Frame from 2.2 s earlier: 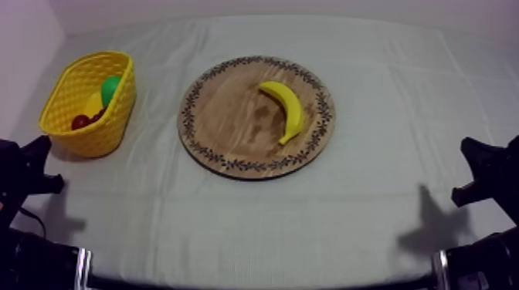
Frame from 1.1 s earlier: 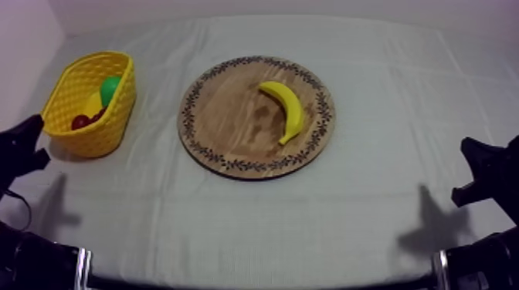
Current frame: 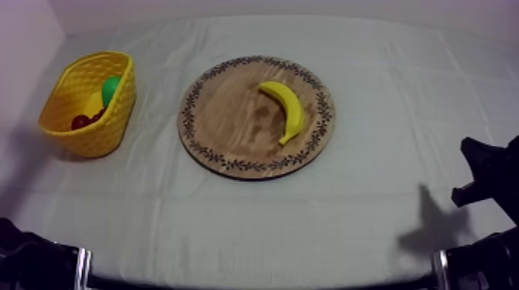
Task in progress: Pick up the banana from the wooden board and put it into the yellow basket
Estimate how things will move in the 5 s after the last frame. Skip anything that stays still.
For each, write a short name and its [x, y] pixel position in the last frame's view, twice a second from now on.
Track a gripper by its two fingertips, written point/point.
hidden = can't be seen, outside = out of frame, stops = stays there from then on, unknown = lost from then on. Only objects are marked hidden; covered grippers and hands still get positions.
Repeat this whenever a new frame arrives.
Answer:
robot's left gripper: outside outside outside [285, 20]/[287, 20] [296, 36]/[309, 36] [280, 36]/[321, 38] [267, 59]/[308, 62] [260, 82]/[298, 82] [269, 99]/[304, 101] [272, 102]/[302, 104] [273, 97]/[292, 98]

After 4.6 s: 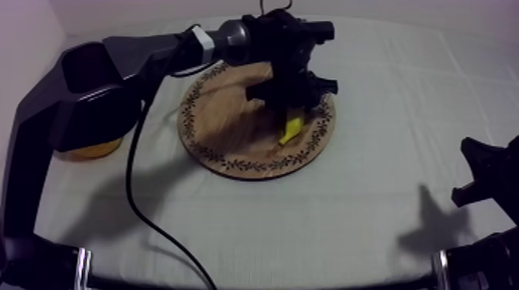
yellow banana: [289, 109] [282, 102] [268, 72] [235, 42] [143, 21] [111, 51] [78, 81] [79, 93] [89, 102] [92, 104] [92, 104]
robot's left gripper: [273, 102]/[301, 105] [272, 95]/[291, 97] [268, 80]/[286, 81] [229, 32]/[249, 32] [126, 6]/[146, 5] [83, 35]/[101, 34] [73, 80]/[90, 79] [72, 89]/[88, 89] [73, 68]/[97, 66] [77, 58]/[91, 57] [61, 36]/[61, 36]

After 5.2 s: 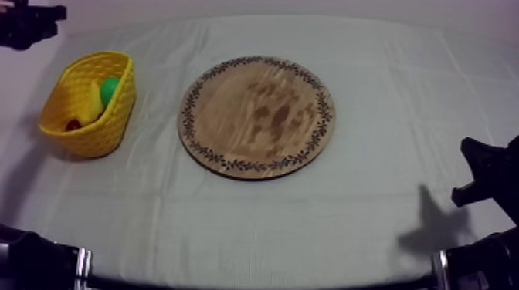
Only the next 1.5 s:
robot's left gripper: [47, 31]/[47, 31] [27, 92]/[27, 92] [37, 132]/[37, 132] [48, 140]/[48, 140]

